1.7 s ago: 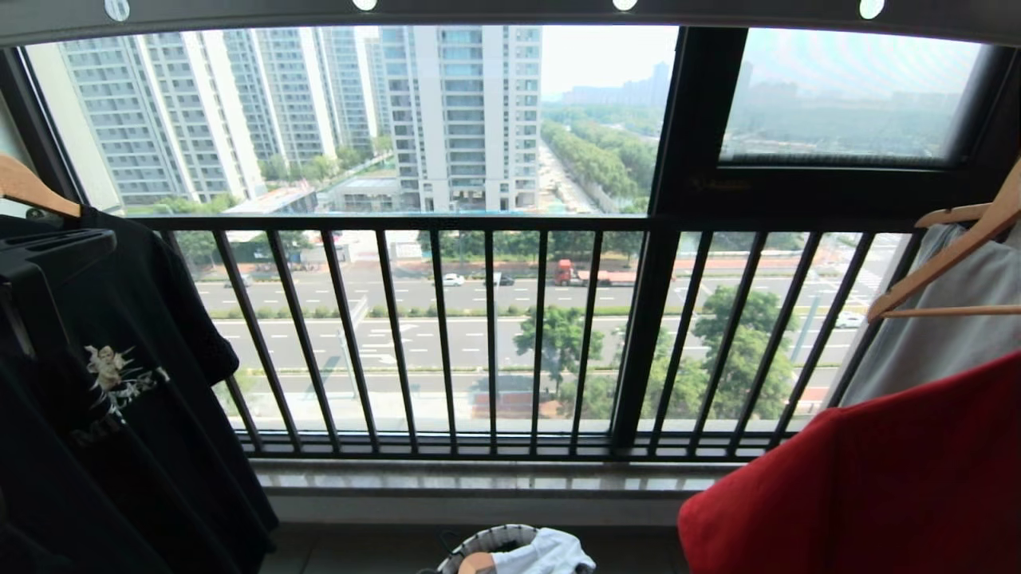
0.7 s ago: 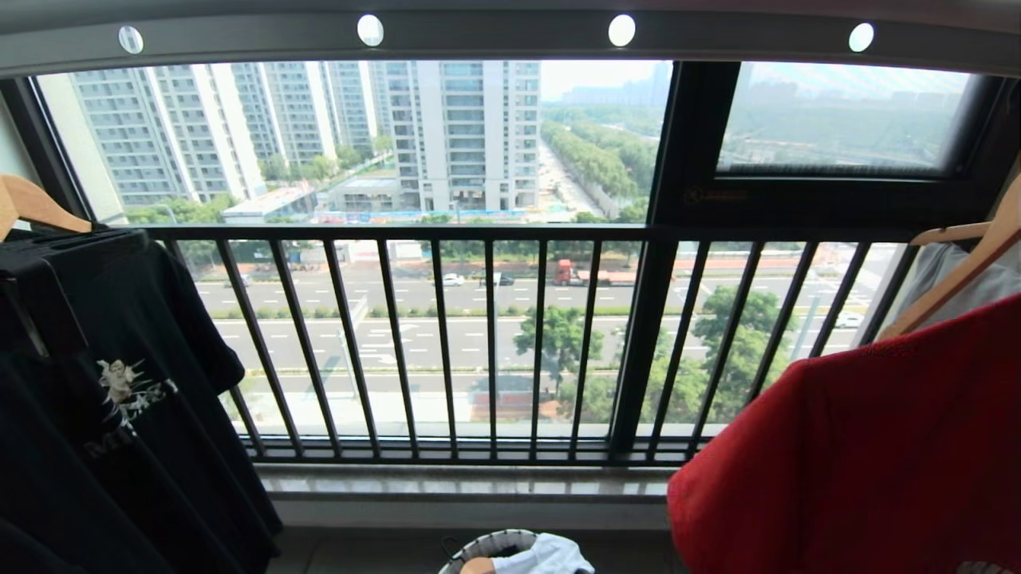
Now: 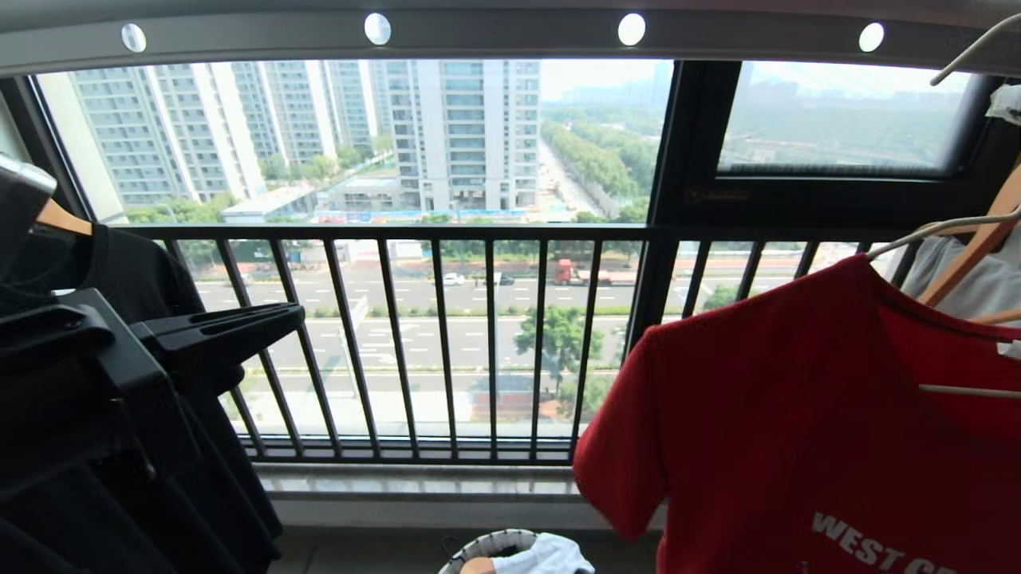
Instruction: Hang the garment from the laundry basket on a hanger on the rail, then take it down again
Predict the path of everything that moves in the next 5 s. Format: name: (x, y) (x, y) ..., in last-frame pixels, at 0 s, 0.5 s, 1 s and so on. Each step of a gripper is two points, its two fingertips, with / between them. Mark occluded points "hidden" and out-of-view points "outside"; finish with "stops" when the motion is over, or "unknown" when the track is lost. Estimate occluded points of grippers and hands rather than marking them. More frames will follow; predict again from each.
red printed T-shirt: (830, 434) (807, 453) (785, 473) (735, 479) (681, 483) (638, 486) (640, 486) (641, 487) (638, 491) (626, 490) (613, 488)
white wire hanger: (965, 271) (902, 312) (838, 353) (772, 365) (707, 373) (654, 379) (652, 379) (648, 381) (637, 391) (626, 385) (615, 376)
robot's left gripper: (296, 304)/(299, 306) (405, 352)/(408, 355) (432, 370)/(434, 372) (441, 375)/(443, 377) (452, 390)/(454, 393) (465, 412)/(469, 416) (471, 416)/(510, 478) (494, 418)/(547, 491) (501, 431)/(559, 509) (518, 450)/(543, 487) (528, 465)/(533, 472)
robot's right gripper: (991, 116)/(999, 118) (850, 176)/(856, 177) (793, 222)/(799, 223) (738, 265)/(744, 264) (672, 270)/(678, 270) (634, 289)/(639, 289) (628, 288)/(634, 288) (620, 292)/(626, 292) (605, 301)/(611, 301) stops

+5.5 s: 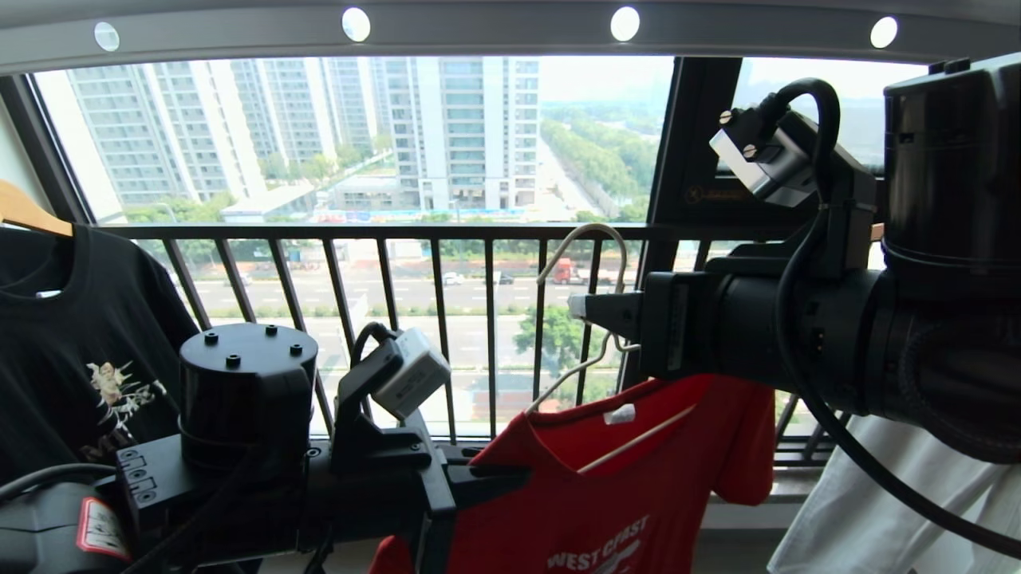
red printed T-shirt: (598, 486) (585, 478) (574, 471) (574, 475) (574, 478) (570, 471) (555, 463) (557, 458) (564, 466) (570, 477) (578, 486)
white wire hanger: (603, 367) (589, 354) (578, 343) (580, 347) (582, 351) (579, 337) (565, 318) (563, 309) (568, 320) (577, 331) (585, 340)
robot's left gripper: (527, 460)/(532, 466) (515, 435)/(519, 441) (499, 443)/(504, 449) (490, 465)/(493, 473) (480, 463)/(484, 471) (478, 455)/(482, 463) (457, 439)/(461, 447) (456, 444)/(459, 452) stops
robot's right gripper: (577, 310)/(631, 305) (636, 298)/(714, 288) (765, 306)/(796, 295) (804, 370)/(804, 369) (788, 346)/(791, 334) (773, 358)/(770, 293) (754, 365)/(740, 279) (723, 383)/(705, 288) (703, 426)/(677, 318) (704, 471)/(668, 346) (688, 434)/(676, 391)

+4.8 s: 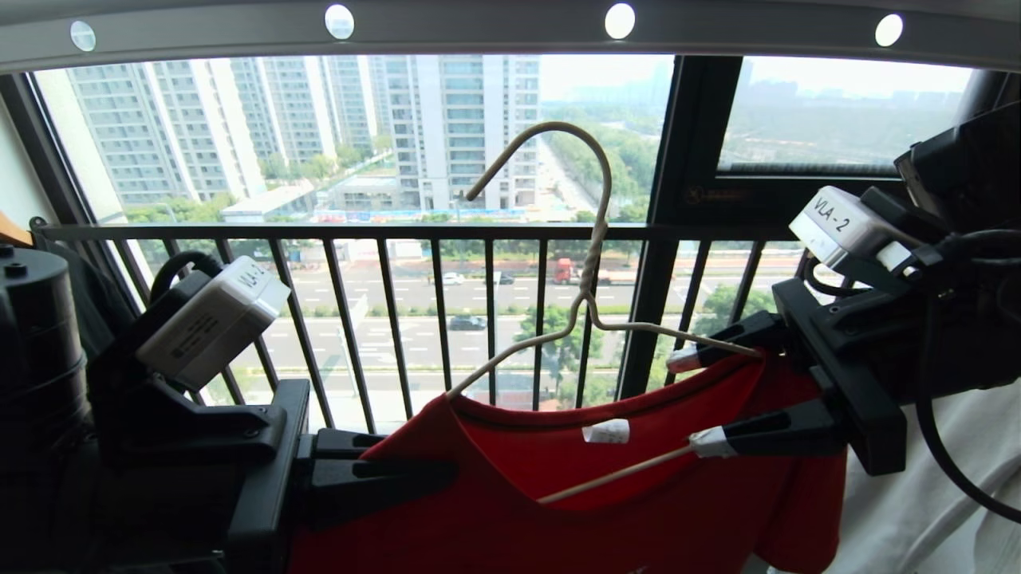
red printed T-shirt: (574, 485) (583, 488) (591, 492) (602, 492) (620, 483) (638, 475) (679, 458) (742, 435) (781, 422) (806, 400) (826, 383)
white wire hanger: (584, 338) (586, 344) (588, 349) (593, 352) (610, 340) (626, 328) (677, 303) (758, 267) (823, 255) (872, 219) (882, 184)
robot's left gripper: (452, 448)/(456, 457) (449, 444)/(453, 454) (449, 444)/(453, 454) (440, 414)/(465, 492) (409, 358)/(440, 467) (357, 310)/(361, 365) (263, 199)/(259, 199) (236, 148)/(232, 147) (229, 137)/(225, 135) (260, 152)/(258, 151) (279, 155)/(278, 153)
robot's right gripper: (693, 448)/(672, 374) (688, 420)/(685, 412) (694, 418)/(691, 409) (695, 415)/(692, 407) (705, 420)/(702, 412) (719, 411)/(718, 404) (764, 380)/(765, 374) (832, 347)/(835, 344) (896, 357)/(901, 354) (953, 312)/(959, 310) (942, 276)/(948, 274)

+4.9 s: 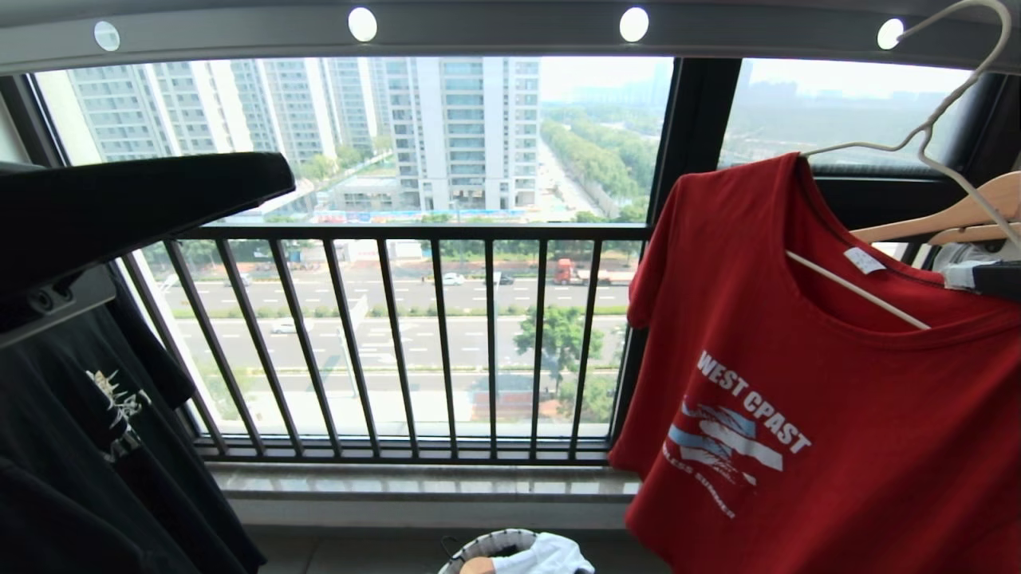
red printed T-shirt: (826, 383) (821, 386) (806, 391) stops
white wire hanger: (885, 183) (856, 192) (826, 195) (830, 196) (834, 198) (840, 201) (844, 204) (832, 204) (826, 202) (822, 200) (832, 201)
robot's left gripper: (282, 157)/(280, 155) (258, 142)/(256, 140) (256, 141)/(253, 139) (253, 140)/(251, 138) (260, 150)/(258, 148) (246, 220)/(243, 220) (47, 372)/(41, 375) outside outside outside outside
robot's right gripper: (948, 280)/(955, 278) (908, 276)/(914, 274) (885, 269)/(891, 267) (856, 281)/(900, 260) (915, 264)/(996, 223) outside outside outside outside outside outside

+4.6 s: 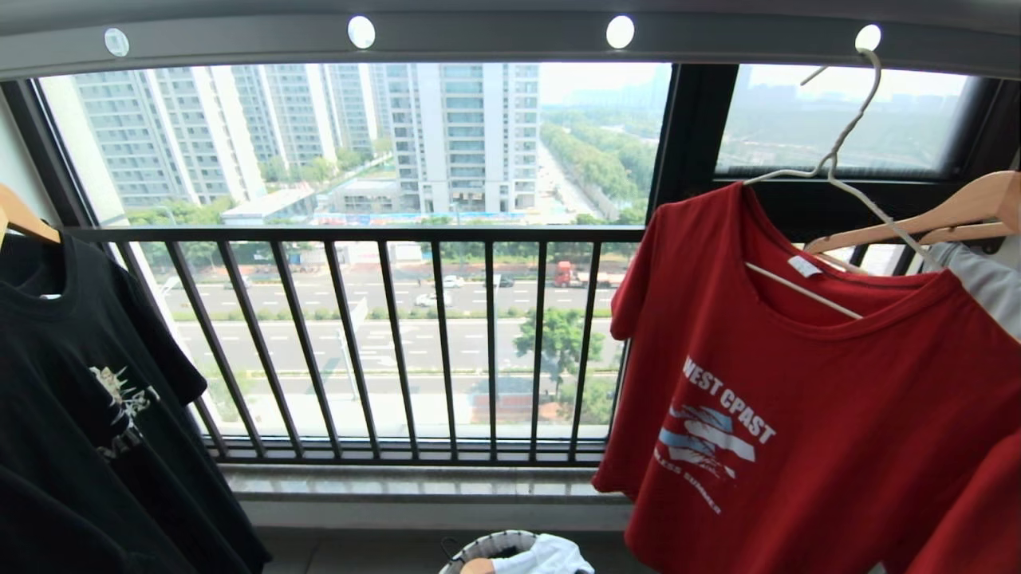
white wire hanger: (822, 199) (834, 202) (844, 204) (837, 204) (825, 203) (825, 201) (832, 202) (840, 203) (844, 204) (836, 203) (835, 201)

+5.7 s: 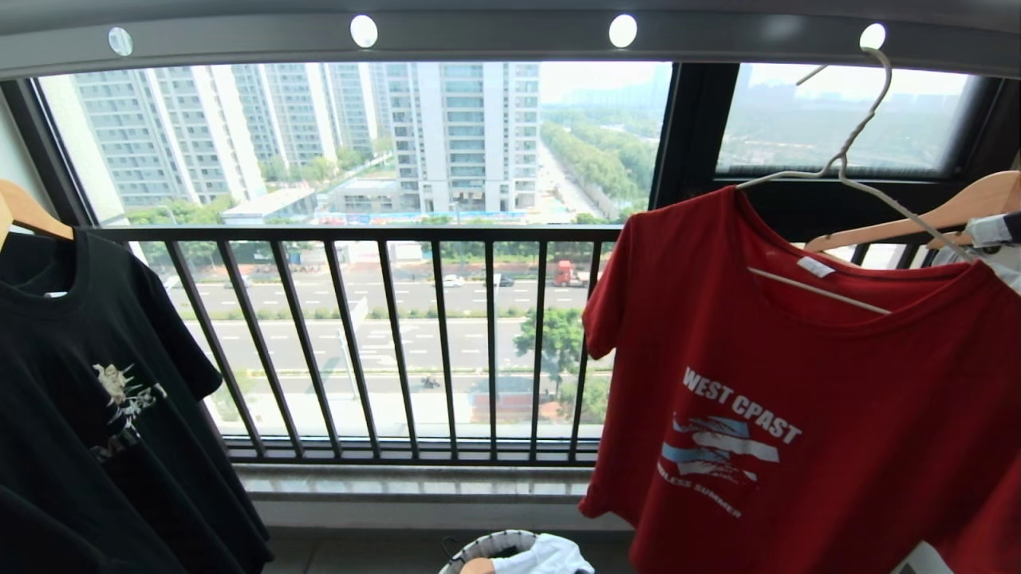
red printed T-shirt: (798, 392) (803, 392) (803, 394) (799, 394) (803, 390) (809, 386) (813, 386) (811, 392) (814, 387) (816, 377) (817, 371)
white wire hanger: (833, 199) (845, 200) (847, 201) (842, 202) (846, 196) (853, 189) (859, 188) (867, 196) (881, 183) (894, 171) (901, 164)
robot's right gripper: (972, 234)/outside (870, 201)/(931, 185) (816, 188)/(870, 179) (791, 192)/(844, 183) (790, 186)/(818, 181) (812, 173)/(814, 173) (824, 170)/(826, 169) (829, 180)/(831, 180) (844, 169)/(847, 168) (863, 153)/(865, 153) (896, 130)/(899, 130)

